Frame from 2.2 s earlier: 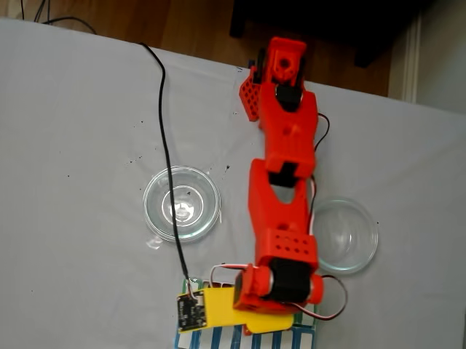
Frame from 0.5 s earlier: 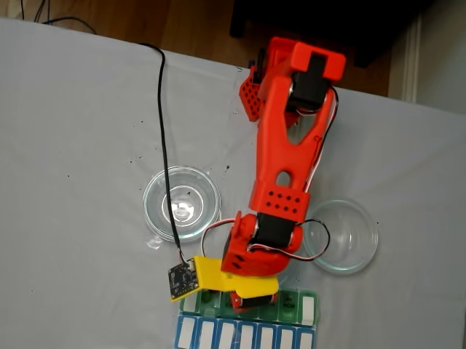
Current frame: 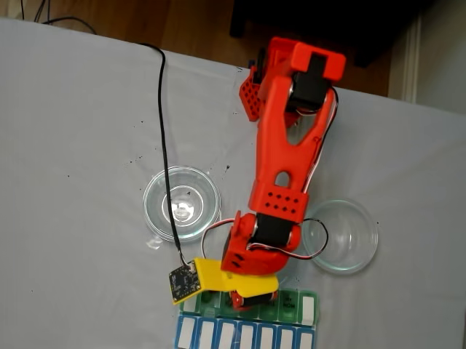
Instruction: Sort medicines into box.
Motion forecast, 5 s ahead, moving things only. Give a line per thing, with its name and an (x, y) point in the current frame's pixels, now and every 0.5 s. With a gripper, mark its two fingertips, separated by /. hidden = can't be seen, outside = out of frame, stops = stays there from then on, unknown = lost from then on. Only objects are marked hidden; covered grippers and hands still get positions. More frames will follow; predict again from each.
robot gripper: (237, 308)/(232, 305) (237, 305)/(232, 302) (237, 304)/(232, 301) (237, 303)/(232, 300) (236, 298)/(231, 295) (227, 303)/(222, 300) (215, 316)/(210, 313) (205, 321)/(200, 317) (206, 318)/(202, 315) (206, 314)/(200, 311) (203, 301)/(198, 297)

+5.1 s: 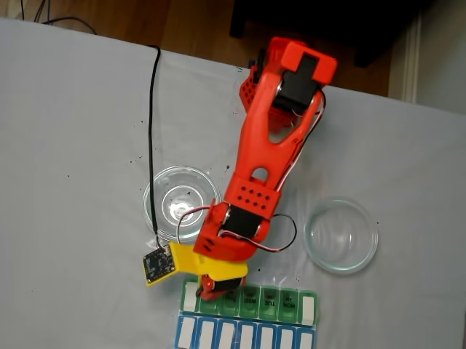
robot gripper: (202, 298)/(197, 294) (202, 295)/(198, 292) (213, 283)/(208, 280) (218, 285)/(213, 282) (218, 297)/(213, 294) (218, 309)/(213, 306) (218, 298)/(213, 295) (217, 294)/(212, 291) (216, 291)/(211, 289) (211, 293)/(206, 291) (220, 279)/(215, 276)

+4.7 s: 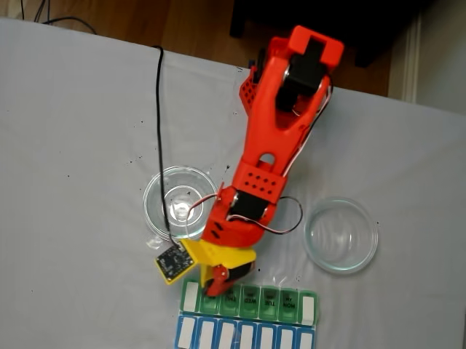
robot gripper: (208, 295)/(203, 292) (228, 269)/(223, 265) (262, 221)/(257, 219) (273, 198)/(268, 197) (283, 175)/(278, 174) (271, 177)/(267, 177) (265, 180)/(261, 178) (260, 180)/(256, 178) stops

